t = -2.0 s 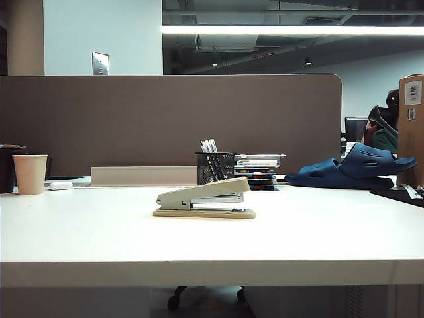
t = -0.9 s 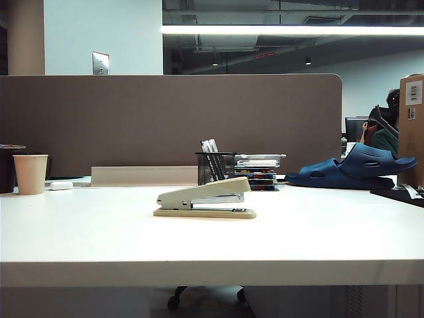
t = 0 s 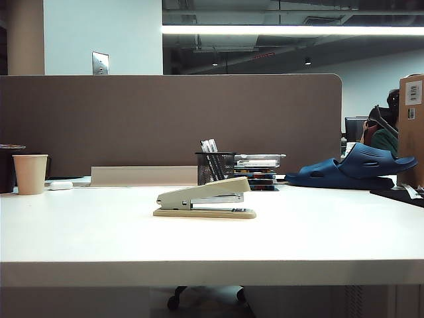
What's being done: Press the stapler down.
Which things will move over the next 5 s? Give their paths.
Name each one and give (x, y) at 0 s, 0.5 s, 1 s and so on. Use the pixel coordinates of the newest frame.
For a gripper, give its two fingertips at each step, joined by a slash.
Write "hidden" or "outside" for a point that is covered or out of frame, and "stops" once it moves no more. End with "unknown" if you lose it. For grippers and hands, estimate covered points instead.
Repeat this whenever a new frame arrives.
robot's right gripper: outside outside (298, 42)/(298, 42) (261, 102)/(261, 102) (243, 134)/(243, 134) (235, 158)/(235, 158) (235, 171)/(235, 171) (234, 179)/(234, 179) (234, 186)/(234, 186) stops

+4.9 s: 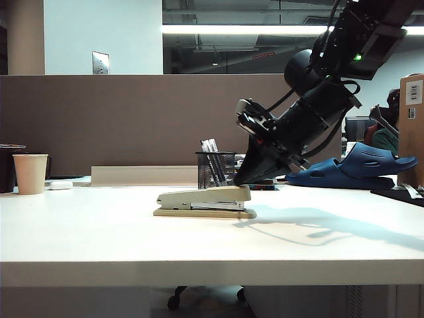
robot's right gripper: (234, 186)/(234, 186) (234, 186)/(234, 186) (234, 186)/(234, 186) (234, 175)/(234, 175) (233, 139)/(233, 139) (265, 69)/(265, 69) outside outside outside outside outside

